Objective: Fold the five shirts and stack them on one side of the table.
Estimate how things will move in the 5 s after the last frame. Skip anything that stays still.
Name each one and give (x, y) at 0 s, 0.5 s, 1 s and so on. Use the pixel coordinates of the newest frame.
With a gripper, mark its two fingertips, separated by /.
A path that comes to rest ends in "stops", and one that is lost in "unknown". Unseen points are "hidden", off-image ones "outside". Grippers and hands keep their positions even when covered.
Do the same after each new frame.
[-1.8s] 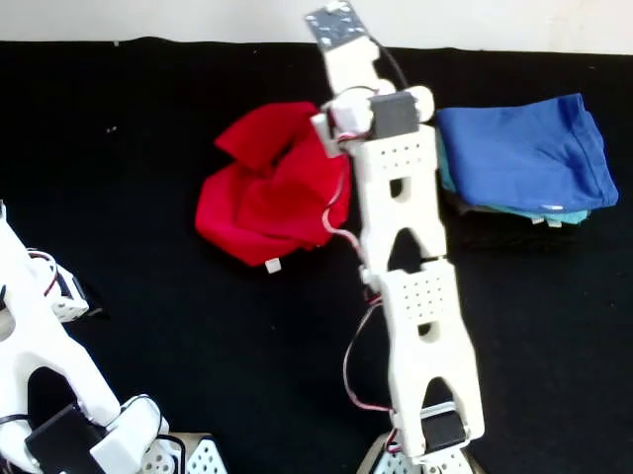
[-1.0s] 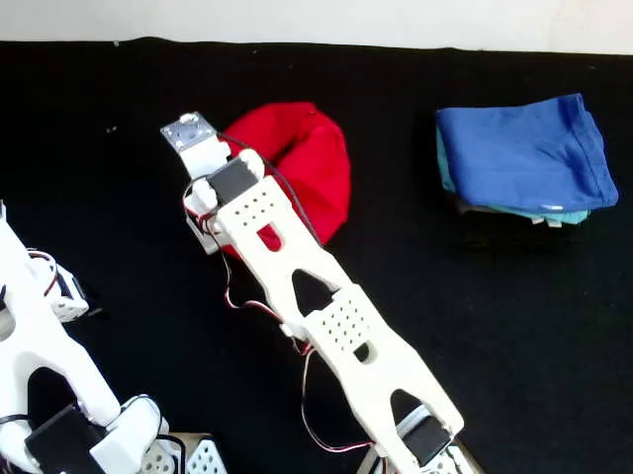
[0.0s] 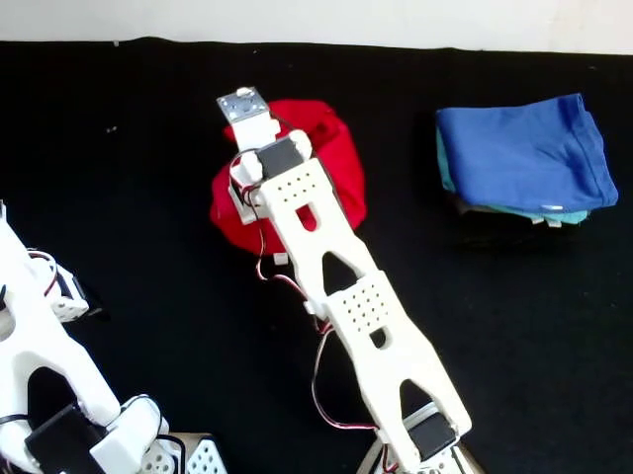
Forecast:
red shirt: (289, 178) (289, 178) (289, 178) (305, 162) (318, 154) (318, 154) (320, 151) (318, 148) (272, 156) (302, 183) (313, 205)
left gripper: (91, 315)/(102, 309) (96, 312)/(108, 307) (101, 308)/(115, 304) (148, 262)/(180, 267) (237, 247)/(274, 269) (240, 217)/(269, 233) (236, 197)/(248, 203) (206, 158)/(215, 161) (111, 104)/(127, 107) (38, 134)/(59, 147) (26, 188)/(51, 205)
right gripper: (255, 193)/(264, 188) (288, 172)/(297, 168) (321, 152)/(331, 149) (420, 91)/(431, 89) (461, 89)/(473, 89) (462, 89)/(474, 89) (462, 89)/(474, 89) (465, 81)/(477, 81) (494, 27)/(516, 25) (512, 38)/(540, 28) (558, 72)/(592, 63)

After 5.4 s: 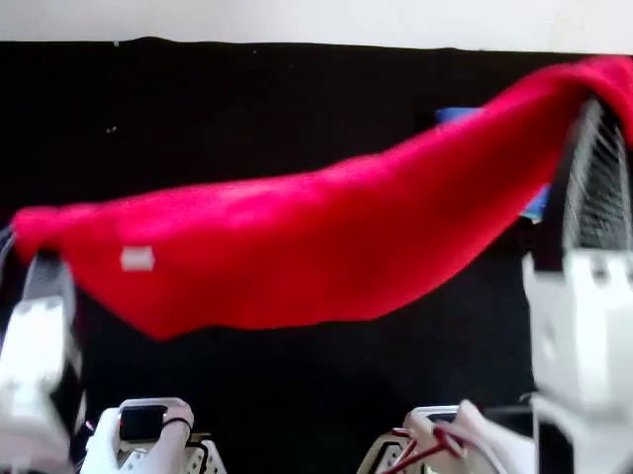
red shirt: (321, 222) (290, 252) (262, 249) (252, 253) (250, 259) (249, 262) (247, 265) (247, 265) (247, 265) (249, 266) (253, 269)
left gripper: (16, 230)/(44, 251) (11, 220)/(40, 231) (61, 175)/(80, 181) (103, 168)/(114, 170) (106, 177)/(116, 178) (99, 184)/(108, 185) (91, 192)/(101, 191) (91, 192)/(101, 191) (92, 193)/(102, 192) (93, 195)/(103, 194) (106, 193)/(116, 192)
right gripper: (595, 99)/(631, 91) (533, 55)/(559, 48) (402, 43)/(424, 38) (336, 91)/(349, 87) (330, 120)/(344, 115) (328, 141)/(346, 136) (326, 163)/(348, 156) (296, 182)/(325, 170) (290, 201)/(318, 189) (311, 195)/(330, 188) (334, 191)/(345, 187)

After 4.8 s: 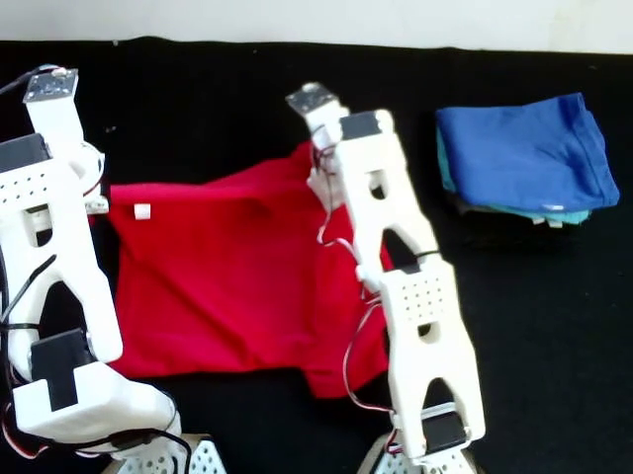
red shirt: (251, 269) (255, 271) (257, 271) (254, 261) (258, 237) (277, 206) (289, 208) (282, 247) (255, 205) (256, 221) (257, 237)
left gripper: (93, 195)/(103, 194) (125, 191)/(135, 191) (130, 190)/(139, 190) (115, 180)/(126, 181) (77, 166)/(94, 170) (27, 178)/(56, 184) (15, 196)/(47, 202) (44, 179)/(69, 183) (89, 112)/(103, 114) (95, 153)/(107, 154) (102, 194)/(111, 195)
right gripper: (328, 192)/(339, 188) (342, 190)/(353, 186) (359, 193)/(370, 189) (366, 153)/(377, 148) (390, 84)/(407, 77) (448, 46)/(475, 40) (471, 51)/(500, 46) (402, 27)/(427, 17) (349, 34)/(366, 30) (347, 86)/(361, 82) (346, 138)/(357, 134)

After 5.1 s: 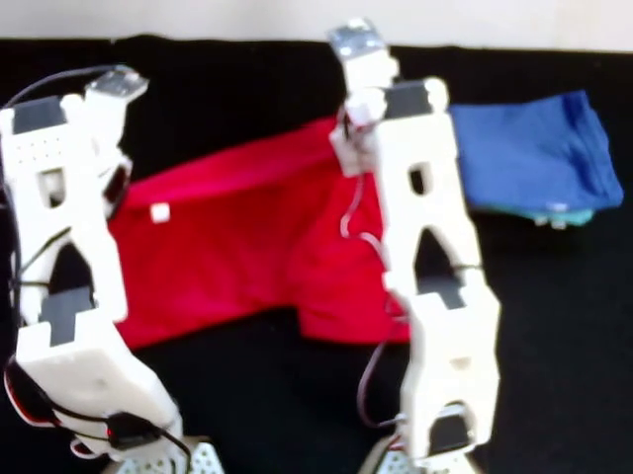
red shirt: (257, 240) (258, 247) (259, 253) (260, 256) (260, 256) (259, 257) (259, 258) (256, 257) stops
left gripper: (103, 202)/(112, 203) (89, 231)/(99, 233) (104, 284)/(114, 285) (115, 306)/(125, 307) (111, 305)/(124, 306) (100, 296)/(122, 297) (109, 255)/(127, 254) (95, 235)/(112, 233) (75, 221)/(91, 217) (73, 222)/(89, 218) (68, 221)/(84, 214)
right gripper: (345, 148)/(356, 144) (365, 153)/(376, 149) (376, 229)/(387, 226) (381, 273)/(392, 269) (381, 282)/(395, 278) (375, 275)/(397, 267) (350, 218)/(374, 209) (354, 184)/(378, 176) (365, 156)/(388, 150) (313, 176)/(336, 167) (345, 175)/(369, 168)

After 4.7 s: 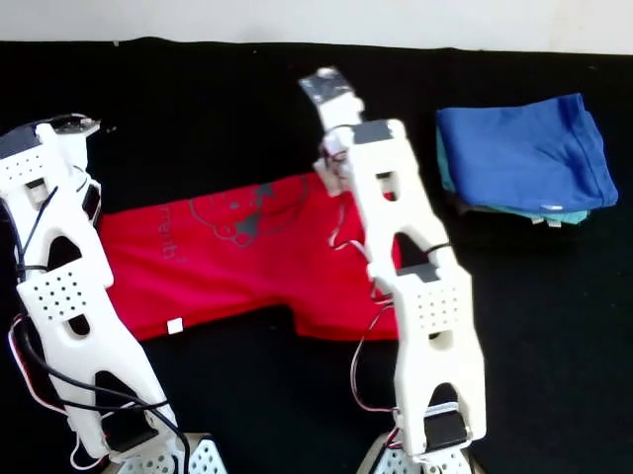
left gripper: (81, 229)/(97, 225) (59, 215)/(75, 207) (85, 290)/(102, 291) (104, 315)/(117, 316) (110, 324)/(123, 324) stops
right gripper: (332, 185)/(356, 178) (354, 168)/(378, 162) (354, 144)/(379, 138) (322, 269)/(345, 257) (318, 297)/(340, 283) (300, 319)/(320, 302) (296, 316)/(316, 299) (304, 302)/(325, 288) (291, 317)/(310, 302) (293, 301)/(311, 288) (297, 303)/(314, 290)

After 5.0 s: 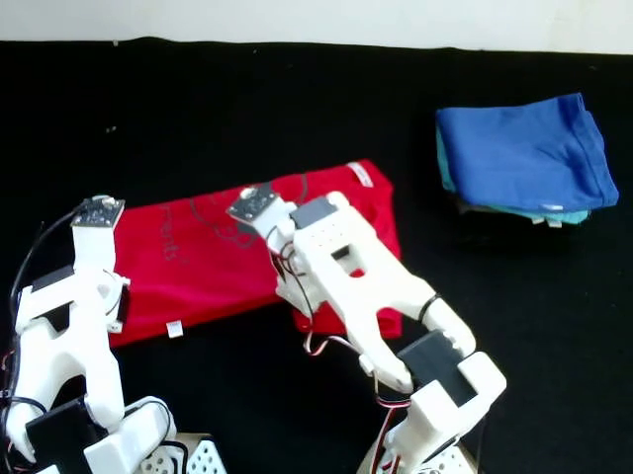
red shirt: (251, 257) (251, 257) (251, 257) (251, 257) (250, 255) (245, 248) (237, 241) stops
right gripper: (297, 303)/(314, 290) (299, 317)/(315, 304) (306, 328)/(320, 318) (313, 333)/(321, 327) (325, 313)/(334, 308) (333, 256)/(342, 251) (320, 209)/(330, 204) (333, 170)/(353, 164) (336, 179)/(360, 173) (363, 207)/(384, 203) (383, 204)/(402, 201)

